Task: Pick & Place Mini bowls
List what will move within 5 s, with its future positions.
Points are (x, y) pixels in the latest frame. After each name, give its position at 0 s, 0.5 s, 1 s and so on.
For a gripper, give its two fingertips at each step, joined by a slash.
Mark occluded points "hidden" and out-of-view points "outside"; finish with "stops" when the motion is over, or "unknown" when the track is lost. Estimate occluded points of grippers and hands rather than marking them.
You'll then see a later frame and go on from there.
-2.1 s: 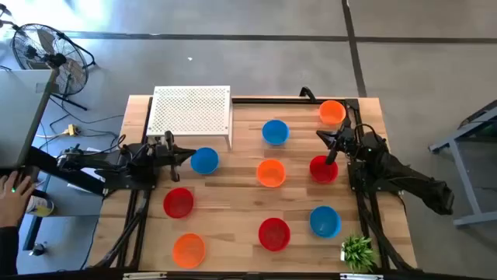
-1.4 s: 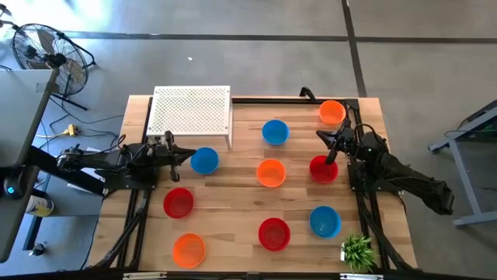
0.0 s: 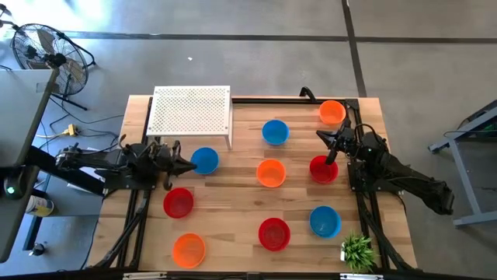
red mini bowl: (179, 202) (179, 202) (179, 202) (179, 202) (179, 202) hidden (179, 199) (190, 170) (193, 114) (181, 106) (169, 98)
robot's left gripper: (196, 165)/(196, 165) (204, 164)/(204, 164) (202, 168)/(203, 171) (193, 195)/(197, 202) (189, 205)/(195, 210) (189, 206)/(194, 212) (189, 209)/(189, 209) (198, 175)/(198, 175) (201, 121)/(201, 121) (185, 104)/(185, 104) (178, 101)/(178, 101)

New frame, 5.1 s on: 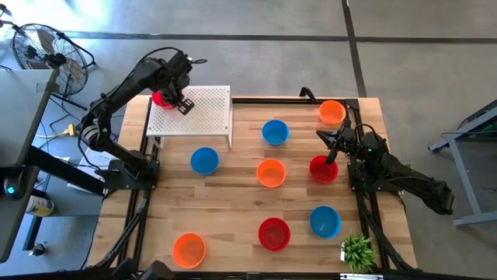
red mini bowl: (166, 96) (161, 101) (158, 103) (158, 103) hidden hidden (158, 103) stops
blue mini bowl: (204, 161) (204, 161) (204, 161) (204, 161) (204, 161) (204, 161) (204, 161) (204, 161) (205, 160) (209, 163) (212, 139)
robot's left gripper: (177, 102)/(177, 102) (171, 108)/(171, 108) (170, 109)/(170, 109) (168, 109)/(169, 111) (177, 98)/(179, 101) (217, 123)/(217, 123) (219, 156)/(219, 156) (209, 162)/(211, 168) (208, 166)/(211, 173) (211, 175)/(211, 176) (222, 158)/(222, 158)

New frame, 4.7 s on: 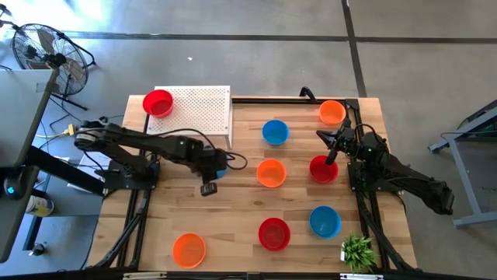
blue mini bowl: (212, 165) (211, 122) hidden hidden (190, 102) stops
robot's left gripper: (218, 177)/(218, 177) (215, 134)/(216, 135) (201, 114)/(201, 115) (196, 113)/(196, 114) (194, 109)/(197, 114) (209, 106)/(210, 108) (230, 142)/(230, 142) (221, 147)/(221, 147) stops
robot's right gripper: (317, 133)/(317, 133) (317, 133)/(317, 133) (317, 133)/(317, 133) (317, 133)/(317, 133) (317, 133)/(317, 133) (317, 133)/(317, 133) (317, 133)/(317, 133) (318, 130)/(318, 130) (330, 112)/(330, 112) (335, 119)/(339, 120) (338, 118)/(345, 121)

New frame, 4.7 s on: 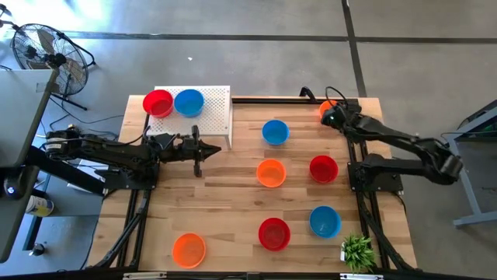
orange mini bowl: (332, 113) (329, 116) (326, 119) (324, 122) (316, 130) (308, 138) (308, 138) (308, 138) (305, 137) (302, 135) (257, 154)
robot's right gripper: (337, 119)/(344, 122) (338, 117)/(345, 120) (338, 122)/(342, 124) (335, 124)/(335, 124) (324, 131)/(324, 131) (319, 134)/(320, 134) (303, 142)/(306, 138) (302, 153)/(305, 148) (305, 155)/(305, 154) (296, 149)/(296, 149) (248, 171)/(248, 171)

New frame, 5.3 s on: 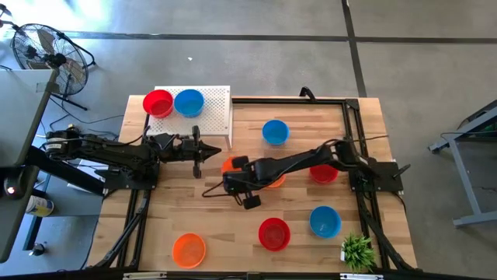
orange mini bowl: (235, 170) (233, 173) (233, 173) (233, 173) (233, 173) (233, 173) (233, 173) (232, 173) (230, 171) (229, 168) (231, 141)
robot's left gripper: (222, 150)/(222, 150) (222, 150)/(222, 150) (222, 150)/(222, 150) (224, 151)/(224, 151) (225, 169)/(225, 169) (234, 185)/(235, 192) (236, 186)/(237, 191) (236, 186)/(236, 186) (238, 180)/(239, 184) (239, 183)/(239, 183) (247, 158)/(247, 158)
robot's right gripper: (240, 184)/(240, 183) (239, 188)/(238, 186) (258, 169)/(258, 168) (279, 152)/(279, 152) (291, 149)/(291, 149) stops

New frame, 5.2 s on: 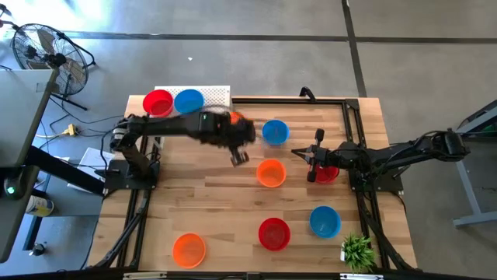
orange mini bowl: (232, 125) (228, 117) (224, 110) (221, 103) stops
robot's left gripper: (239, 136)/(239, 137) (231, 112)/(231, 113) (230, 114)/(230, 114) (229, 112)/(229, 112) (227, 110)/(227, 111) (226, 111)/(227, 112) (224, 108)/(227, 113) (220, 108)/(224, 113) (218, 107)/(222, 112) (223, 103)/(225, 107) (242, 142)/(242, 143)

